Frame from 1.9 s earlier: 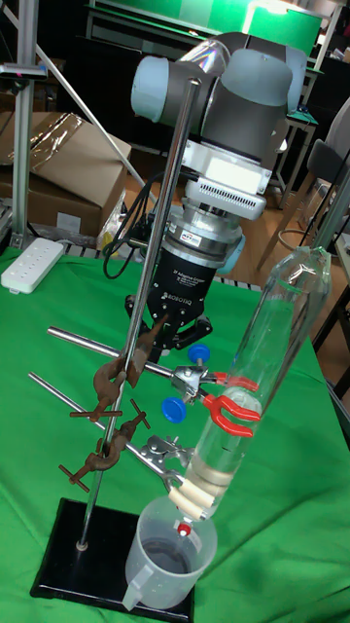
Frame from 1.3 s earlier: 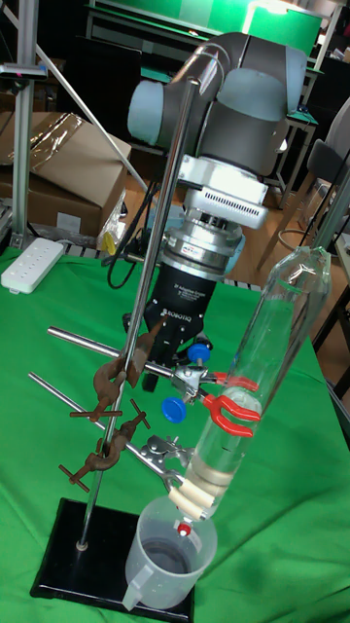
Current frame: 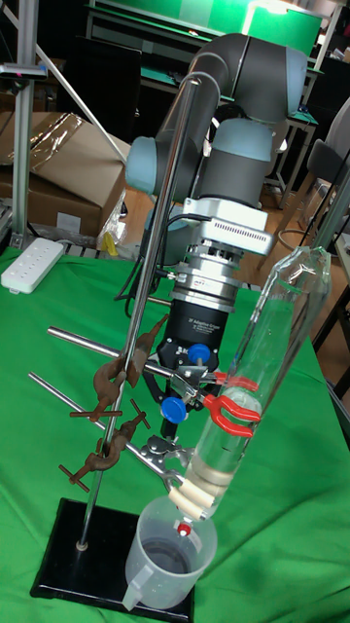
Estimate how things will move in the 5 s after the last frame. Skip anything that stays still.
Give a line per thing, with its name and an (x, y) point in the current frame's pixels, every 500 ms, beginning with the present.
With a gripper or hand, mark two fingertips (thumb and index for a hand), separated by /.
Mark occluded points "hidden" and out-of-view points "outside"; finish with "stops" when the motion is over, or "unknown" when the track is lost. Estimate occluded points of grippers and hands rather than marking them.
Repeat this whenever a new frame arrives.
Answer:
black two-finger gripper: (164, 437)/(171, 439) (161, 441)/(167, 442) (158, 445)/(164, 446) (159, 445)/(166, 446) (157, 443)/(163, 444) (161, 444)/(167, 445) (175, 448)/(181, 449) (182, 455)/(189, 455) (186, 467)/(193, 468) (188, 478)/(195, 479) (187, 487)/(193, 487)

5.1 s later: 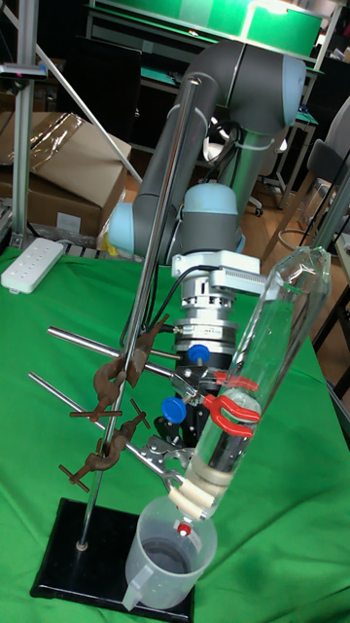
black two-finger gripper: (186, 488)/(193, 488) (185, 494)/(191, 494) (183, 498)/(189, 498) (181, 501)/(188, 502) (180, 503)/(186, 504) (179, 504)/(186, 505) (179, 505)/(185, 506) (178, 506)/(185, 507) (177, 507)/(184, 508) stops

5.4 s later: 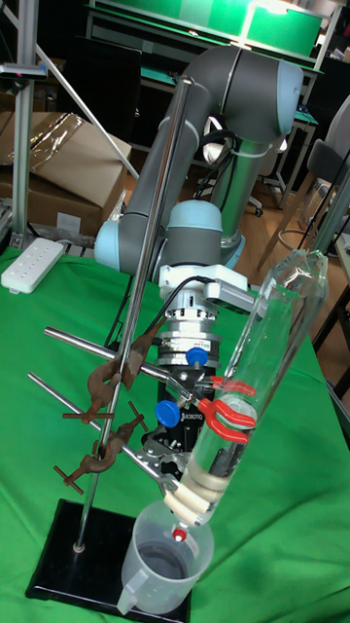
translucent plastic measuring cup: (166, 558) (165, 554) (164, 550) (162, 548) (162, 548) (161, 548) (160, 548) (159, 548) stops
black two-finger gripper: (177, 509)/(183, 510) (177, 509)/(183, 510) (177, 509)/(183, 510) (175, 510)/(181, 510) (171, 510)/(178, 511) (168, 511)/(175, 512) (165, 512)/(172, 513) (161, 513)/(168, 514) (158, 513)/(165, 515) (155, 514)/(162, 515) (151, 515)/(159, 516)

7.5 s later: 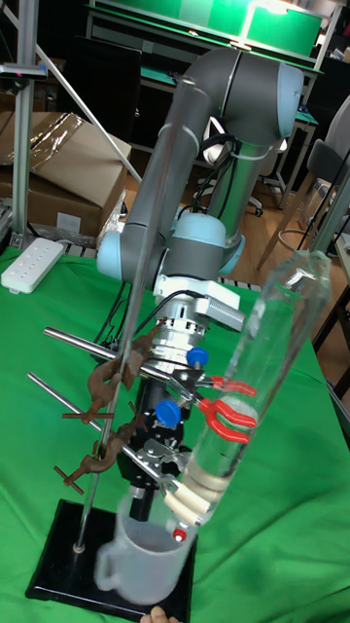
translucent plastic measuring cup: (151, 547) (147, 547) (142, 547) (142, 546) (145, 544) (145, 544) (143, 546) (140, 548) stops
glass separatory funnel: (248, 390) (248, 390) (248, 390) (253, 400) (261, 416) (262, 418) (255, 407) (249, 395) (246, 391) stops
black-based lab stand with clamps: (117, 446) (117, 446) (117, 446) (119, 448) (124, 452) (124, 453) (120, 451) (116, 450) stops
black two-finger gripper: (135, 518)/(143, 521) (138, 512)/(147, 514) (142, 506)/(150, 508) (149, 506)/(158, 507) (158, 510)/(167, 511) (163, 508)/(171, 509) (165, 500)/(173, 501) (168, 493)/(174, 494) (166, 485)/(173, 486) (162, 476)/(169, 477) (171, 466)/(177, 467)
hand with navy sleeve on the left: outside outside outside outside outside outside outside (185, 91)/(205, 119) (185, 93)/(203, 120) (184, 98)/(202, 121) (184, 102)/(201, 125)
hand on the right: (134, 621)/(145, 616) (134, 621)/(145, 616) (134, 621)/(145, 616) (135, 621)/(147, 613) (137, 621)/(150, 606) (137, 621)/(151, 604) (136, 621)/(150, 606) (135, 621)/(148, 608) (135, 621)/(148, 609) (135, 621)/(148, 609) outside

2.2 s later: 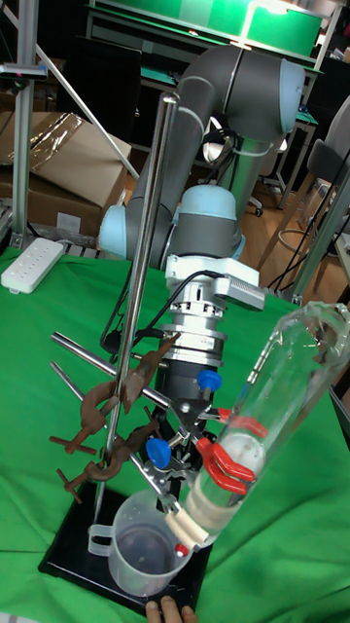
translucent plastic measuring cup: (147, 543) (144, 545) (142, 547) (139, 549) stops
glass separatory funnel: (264, 423) (259, 414) (253, 402) (246, 391) stops
black-based lab stand with clamps: (125, 453) (122, 452) (119, 451) (115, 449) stops
black two-finger gripper: (162, 511)/(171, 512) (164, 505)/(172, 506) (166, 497)/(173, 498) (168, 489)/(175, 490) (164, 481)/(171, 482) (164, 473)/(170, 474) (176, 462)/(182, 463) (185, 448)/(191, 449) (185, 421)/(191, 422) (181, 395)/(186, 396) (174, 370)/(179, 371)
hand with navy sleeve on the left: outside outside outside (185, 91)/(205, 119) (185, 95)/(203, 121) (184, 99)/(201, 122) (184, 103)/(201, 127) (183, 107)/(201, 131) (182, 110)/(200, 134) (182, 114)/(200, 138) (181, 118)/(199, 142)

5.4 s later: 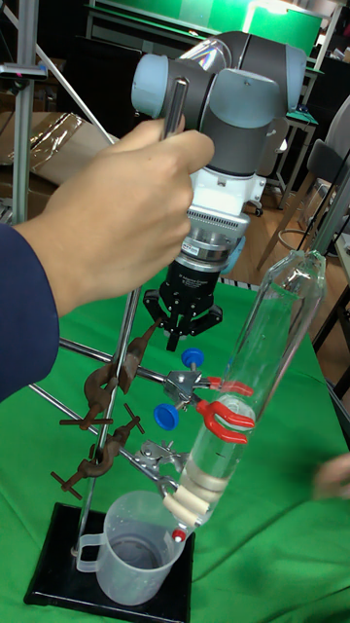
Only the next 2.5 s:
translucent plastic measuring cup: (139, 549) (143, 558) (148, 567) (151, 573) stops
hand with navy sleeve on the left: (180, 120)/(198, 145) (179, 124)/(197, 148) (178, 128)/(196, 151) (177, 132)/(195, 155) (177, 135)/(195, 158) (176, 139)/(194, 161)
hand with pink sleeve on the right: (331, 488)/(317, 495) (277, 531)/(253, 520) (223, 575)/(190, 544) (208, 579)/(172, 544) (252, 524)/(222, 509) (295, 470)/(272, 474)

